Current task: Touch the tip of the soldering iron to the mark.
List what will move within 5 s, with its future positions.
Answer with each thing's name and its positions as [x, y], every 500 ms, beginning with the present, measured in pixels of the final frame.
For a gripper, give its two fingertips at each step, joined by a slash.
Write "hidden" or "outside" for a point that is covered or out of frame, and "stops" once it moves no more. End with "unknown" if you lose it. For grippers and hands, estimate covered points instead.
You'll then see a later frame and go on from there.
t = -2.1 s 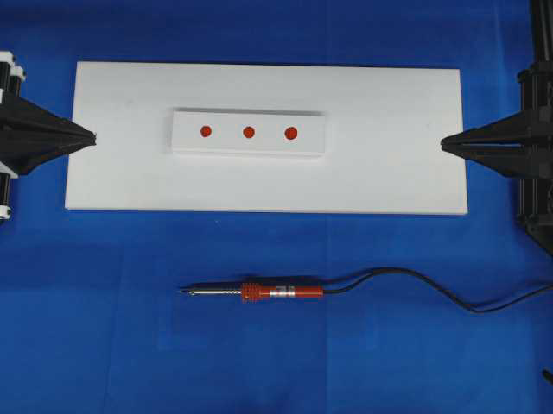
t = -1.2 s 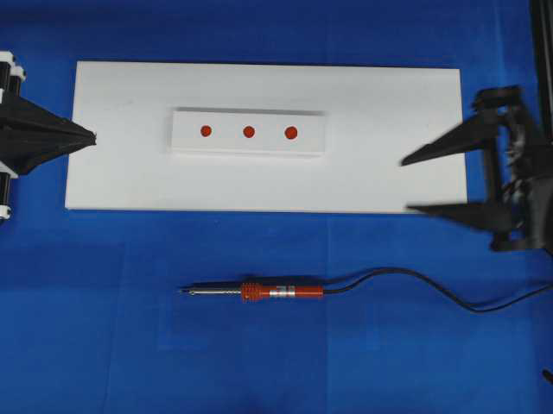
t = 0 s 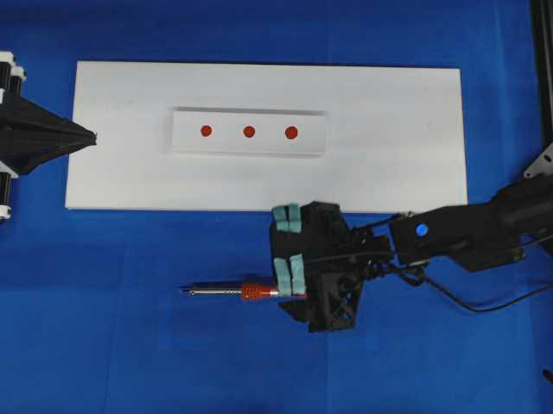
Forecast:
red-handled soldering iron: [254, 292] [254, 292] [266, 285] [277, 278] [289, 268] [291, 208] [295, 141] [299, 110] [308, 113] [323, 120] [318, 120]
robot's right gripper: [278, 313]/[278, 257] [265, 323]/[267, 272] [266, 300]/[267, 293] [276, 296]/[276, 288] [299, 277]/[298, 269] [294, 219]/[295, 211] [306, 137]/[306, 129] [308, 118]/[309, 110] [320, 120]/[321, 112] [342, 122]/[343, 114] [336, 120]/[337, 113]

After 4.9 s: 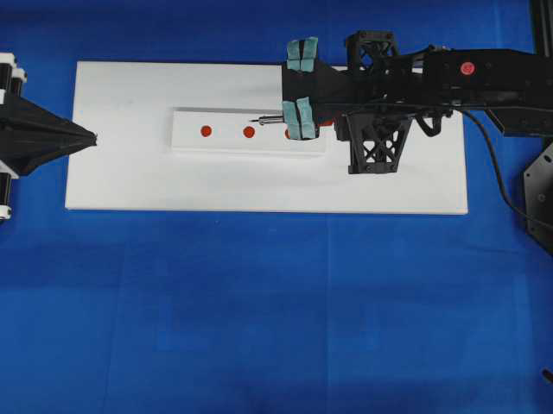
red-handled soldering iron: [321, 120] [303, 121] [291, 123] [281, 125] [274, 126] [274, 127] [276, 125] [294, 112] [312, 100] [330, 90] [353, 95]
robot's right gripper: [339, 121]/[340, 113] [320, 123]/[321, 115] [291, 127]/[292, 120] [287, 129]/[288, 122] [286, 129]/[287, 122] [286, 129]/[287, 121] [284, 129]/[285, 122] [286, 108]/[286, 101] [304, 84]/[305, 75] [347, 94]/[348, 86] [362, 100]/[363, 91]

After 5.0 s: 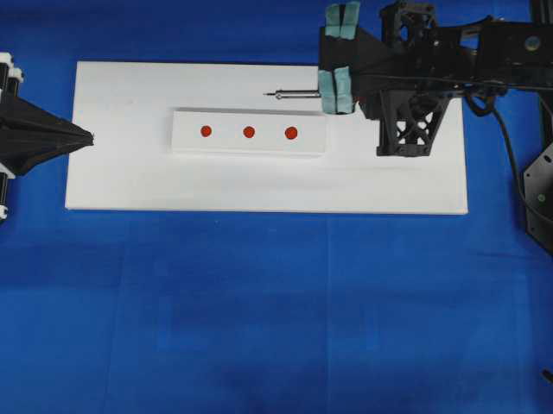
red-handled soldering iron: [354, 95] [332, 116] [320, 130] [317, 132] [318, 130] [318, 130] [320, 122] [336, 86] [367, 69] [403, 76] [397, 91]
robot's right gripper: [361, 100]/[362, 91] [342, 118]/[343, 110] [327, 134]/[328, 127] [328, 136]/[329, 129] [330, 134]/[331, 127] [330, 134]/[330, 127] [330, 132]/[331, 125] [341, 89]/[343, 80] [350, 71]/[351, 62] [415, 82]/[417, 74] [407, 98]/[409, 90]

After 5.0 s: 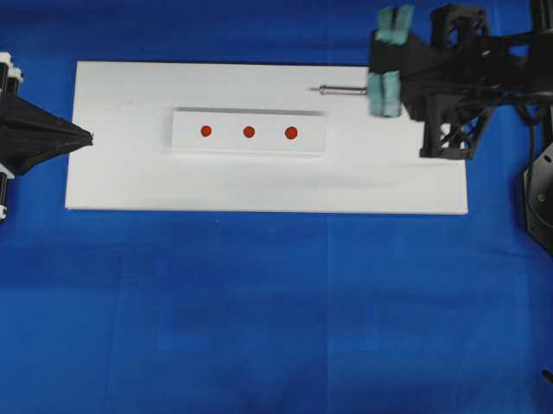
red-handled soldering iron: [397, 91] [379, 115] [364, 133] [363, 135] [363, 135] [363, 135] [363, 133] [371, 112] [393, 69] [398, 69] [393, 126]
robot's right gripper: [407, 98]/[409, 90] [389, 119]/[390, 111] [373, 137]/[374, 130] [375, 139]/[375, 132] [374, 139]/[375, 132] [373, 139]/[374, 132] [373, 138]/[374, 131] [376, 111]/[377, 103] [396, 76]/[398, 67] [401, 74]/[402, 66] [403, 120]/[405, 111]

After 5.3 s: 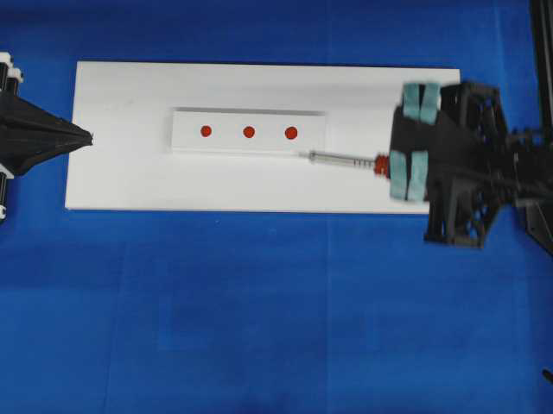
red-handled soldering iron: [389, 166] [364, 214] [339, 262] [311, 291] [280, 293] [249, 295] [245, 304] [242, 302] [241, 298] stops
robot's right gripper: [402, 172]/[404, 164] [407, 274]/[409, 265] [393, 291]/[394, 282] [307, 294]/[308, 285] [265, 291]/[266, 282] [266, 298]/[267, 290] [257, 311]/[257, 303] [255, 309]/[255, 302] [253, 304]/[254, 296] [259, 320]/[266, 266] [286, 308]/[294, 241]

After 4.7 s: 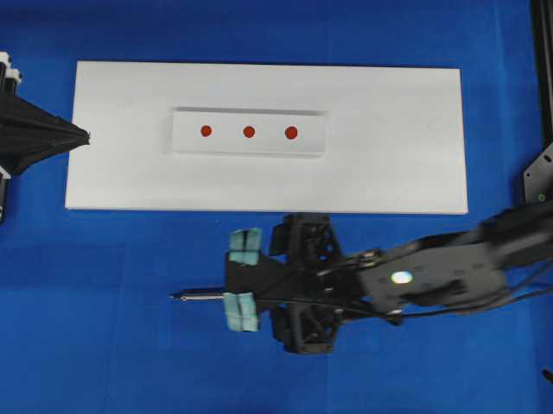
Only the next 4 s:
robot's right gripper: [265, 316]/[272, 257] [292, 302]/[300, 235] [274, 192]/[289, 129] [307, 157]/[324, 92] [448, 134]/[467, 64] [489, 146]/[504, 81] [482, 165]/[493, 106] stops

